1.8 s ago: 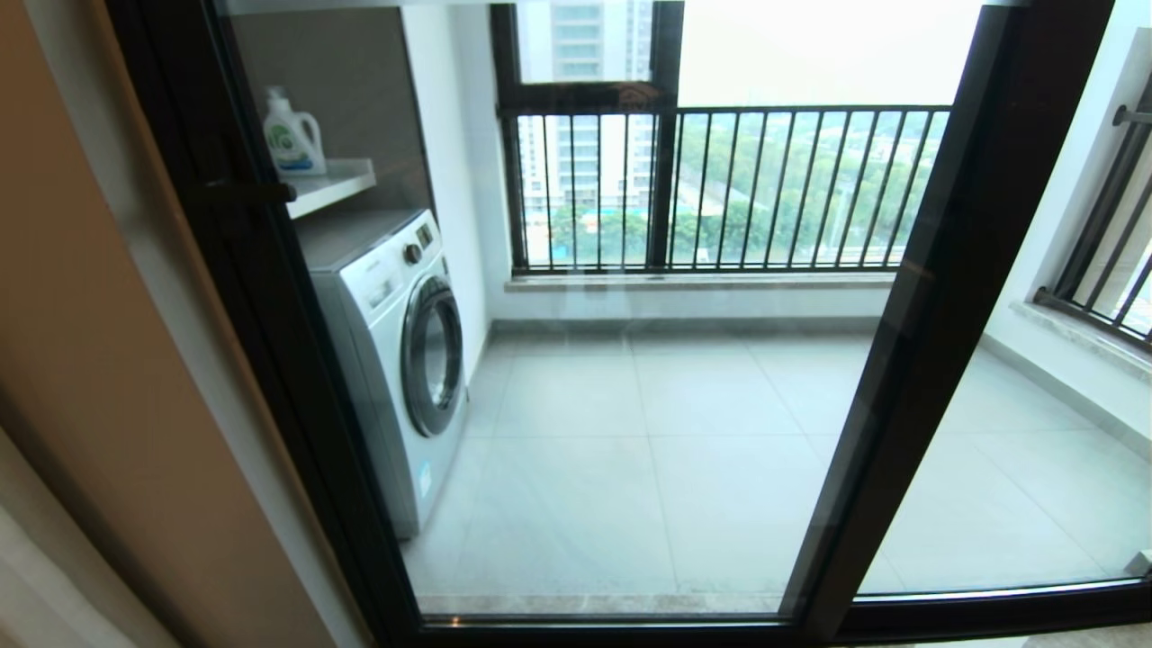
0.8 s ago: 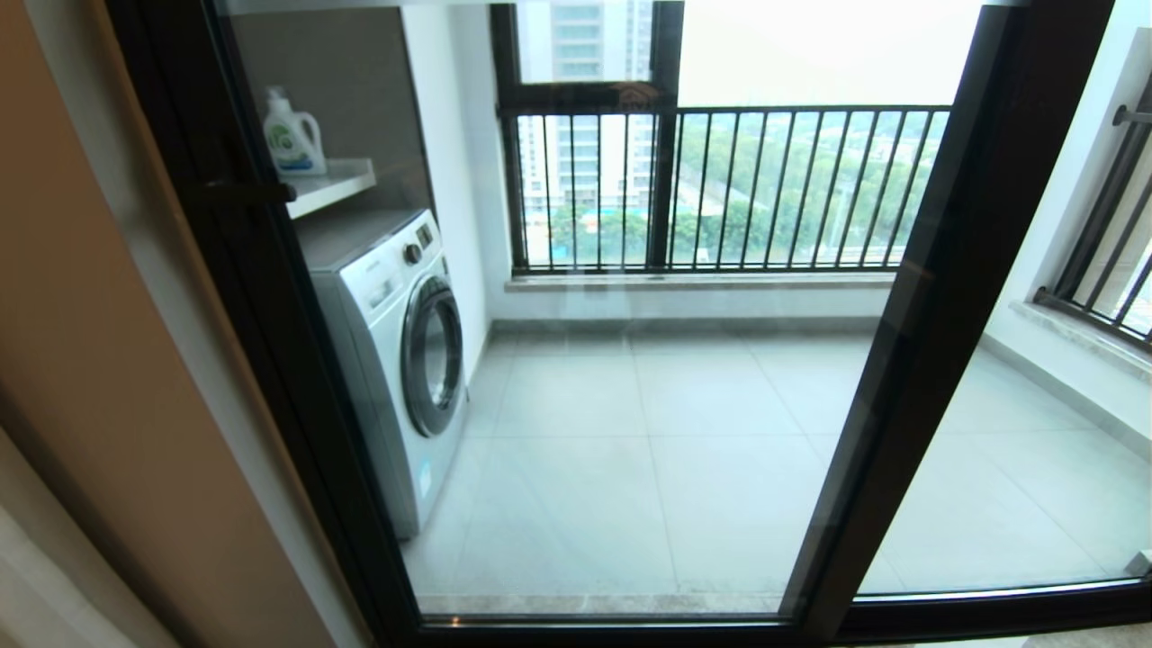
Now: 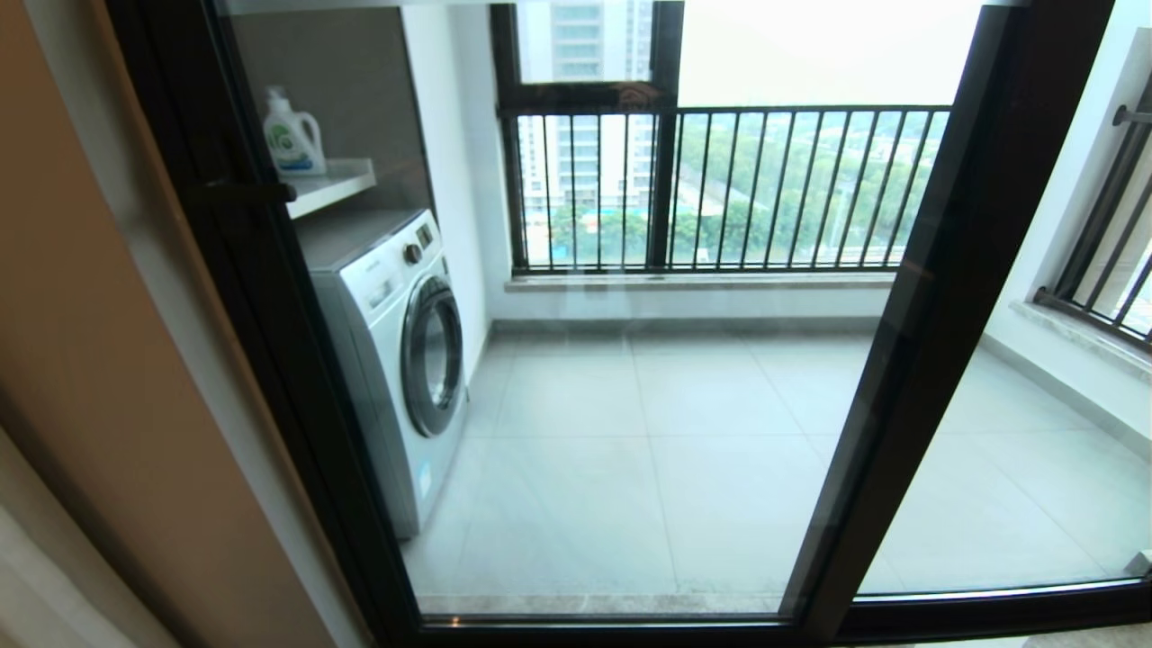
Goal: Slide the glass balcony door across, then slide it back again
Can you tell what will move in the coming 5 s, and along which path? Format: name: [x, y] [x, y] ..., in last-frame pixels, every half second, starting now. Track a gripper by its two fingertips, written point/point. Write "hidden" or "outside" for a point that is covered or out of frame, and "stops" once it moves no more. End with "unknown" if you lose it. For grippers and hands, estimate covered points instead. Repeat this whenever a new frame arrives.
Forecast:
robot's left gripper: outside outside outside [104, 210]/[109, 210] [224, 111]/[227, 111] [266, 129]/[268, 129] [272, 148]/[275, 148] [280, 175]/[283, 175] [276, 200]/[279, 200] [280, 214]/[282, 214] [268, 218]/[271, 218]

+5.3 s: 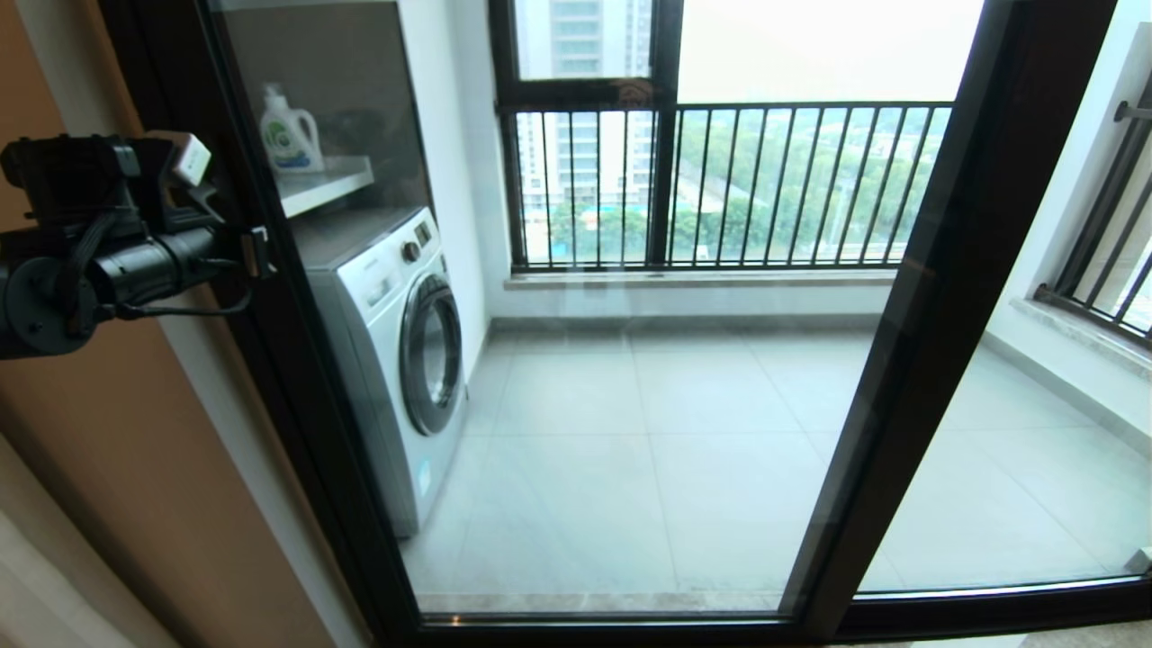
robot's left gripper: [261, 224]/[264, 225] [245, 233]/[248, 233] [236, 245]/[239, 245] [223, 245]/[226, 245] [213, 245]/[216, 245] [224, 217]/[227, 218] [200, 199]/[203, 200] [177, 201]/[180, 201] [195, 193]/[198, 193] [232, 205]/[235, 205] [255, 204]/[257, 204]

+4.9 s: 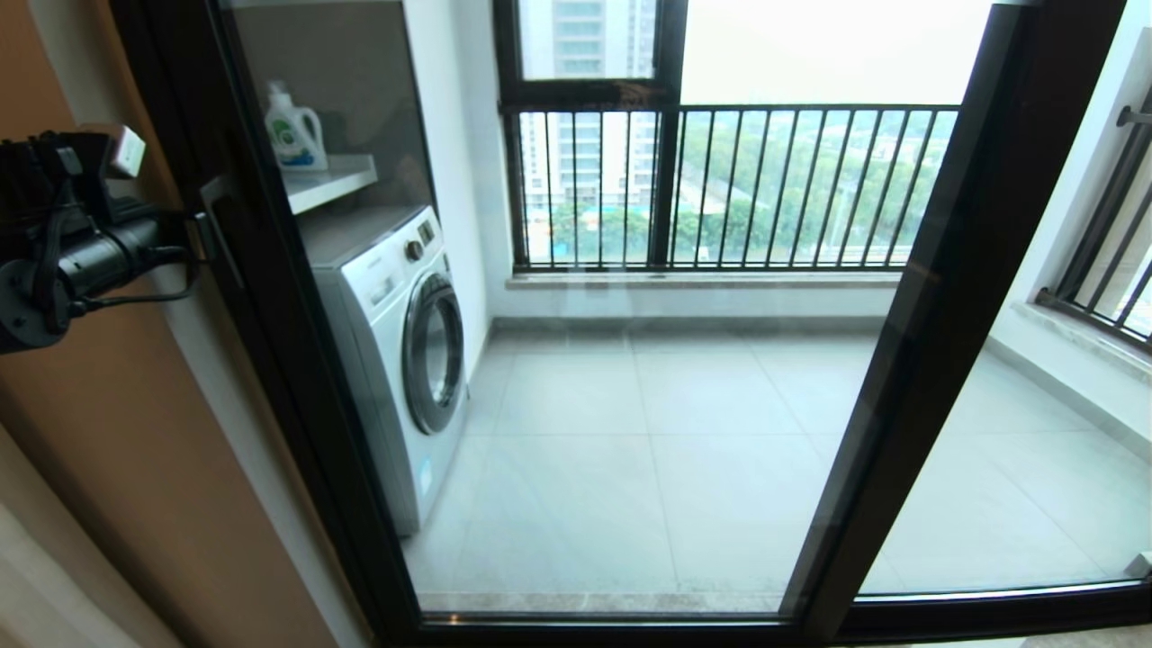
black-framed sliding glass door: [628, 310] [633, 310] [635, 310] [646, 310] [682, 310] [718, 310] [741, 311] [752, 311] [763, 312] [791, 312] [819, 313]
robot's left gripper: [250, 204]/[253, 205] [266, 201]/[269, 202] [271, 199]/[274, 200] [279, 198]/[281, 198] [300, 193]/[303, 193] [333, 163]/[336, 163] [385, 160]/[388, 161] [404, 167]/[407, 167] [445, 168]/[447, 168] [474, 175]/[477, 175] [528, 162]/[531, 162]

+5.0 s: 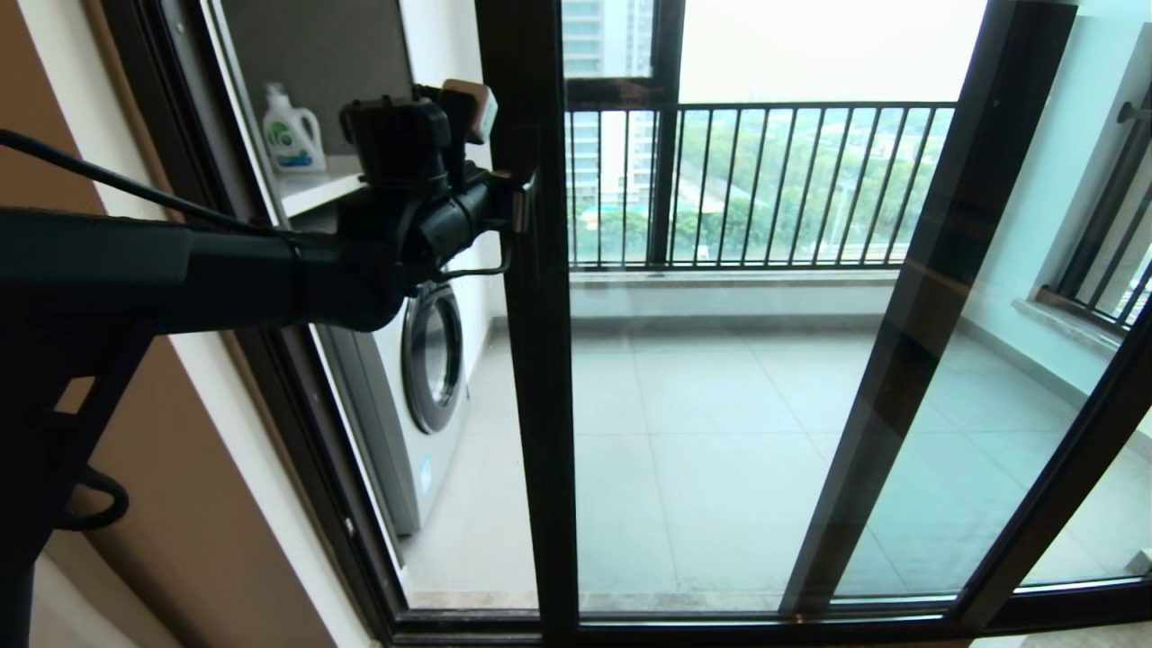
black-framed sliding glass door: [819, 313] [837, 314] [853, 315] [866, 317] [874, 318] stops
robot's left gripper: [528, 162]/[531, 162] [561, 171]/[563, 172] [610, 175]/[613, 175] [646, 190]/[649, 191] [638, 188]/[641, 189] [541, 191]/[544, 192] [355, 177]/[359, 177] [19, 296]/[24, 297] outside outside outside

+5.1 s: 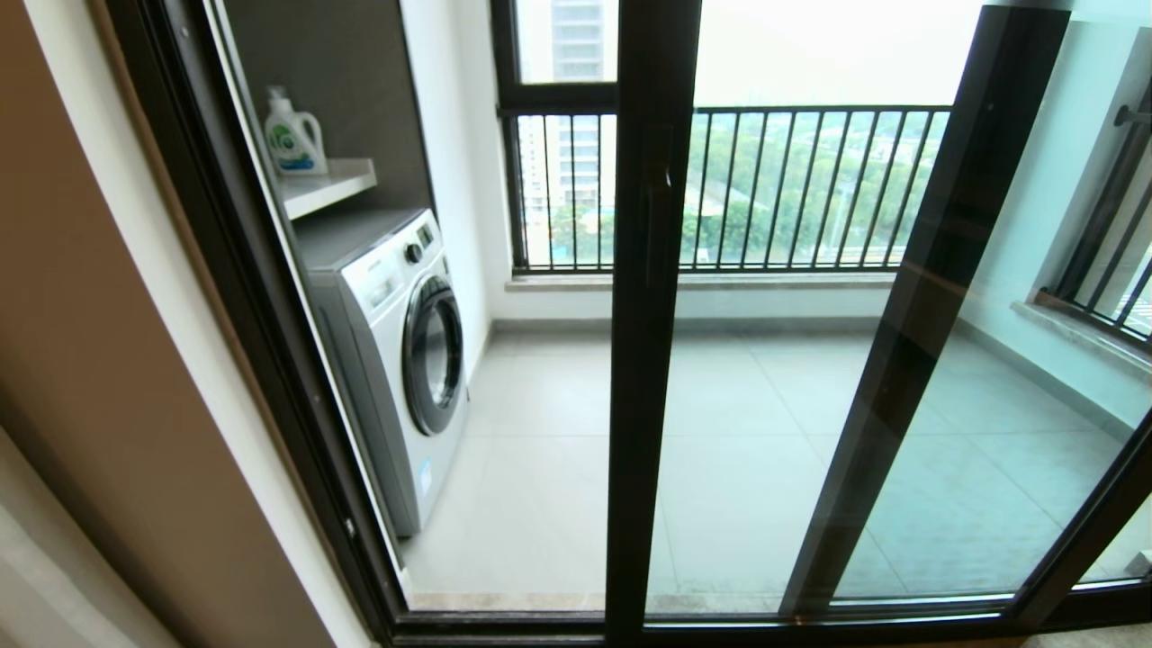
black-framed sliding glass door: [877, 319] [877, 319] [877, 319] [877, 319] [877, 319] [877, 319] [878, 319] [880, 319] [887, 320] [901, 322] [918, 324]
robot's right gripper: outside outside outside [1148, 316]/[1150, 315] [801, 187]/[804, 186] [637, 190]/[641, 189] [602, 171]/[604, 171] [635, 179]/[638, 179] [660, 173]/[662, 173] [688, 164]/[691, 164] [727, 174]/[730, 173]

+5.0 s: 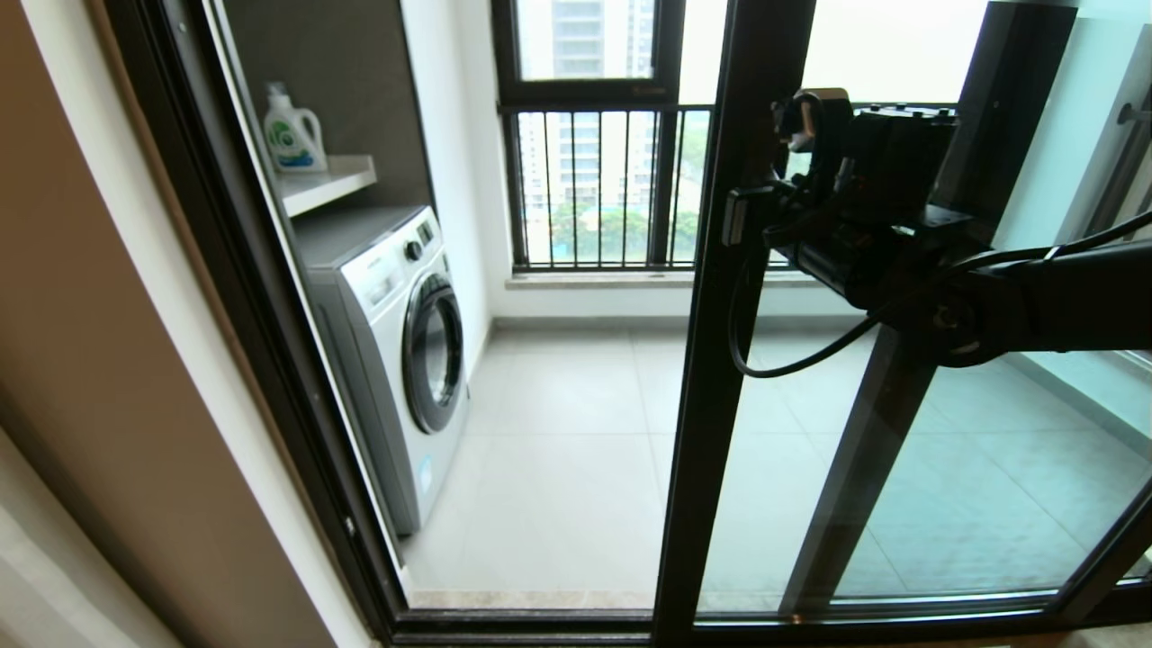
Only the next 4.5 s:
black-framed sliding glass door: [918, 324] [930, 327] [939, 329] stops
robot's right gripper: [727, 174]/[730, 173] [783, 161]/[785, 161] [841, 158]/[844, 158] [875, 116]/[878, 116] [799, 131]/[802, 131] [831, 164]/[834, 164] [842, 163]/[845, 163] [799, 121]/[803, 121] [792, 178]/[795, 178] [823, 182]/[826, 182]

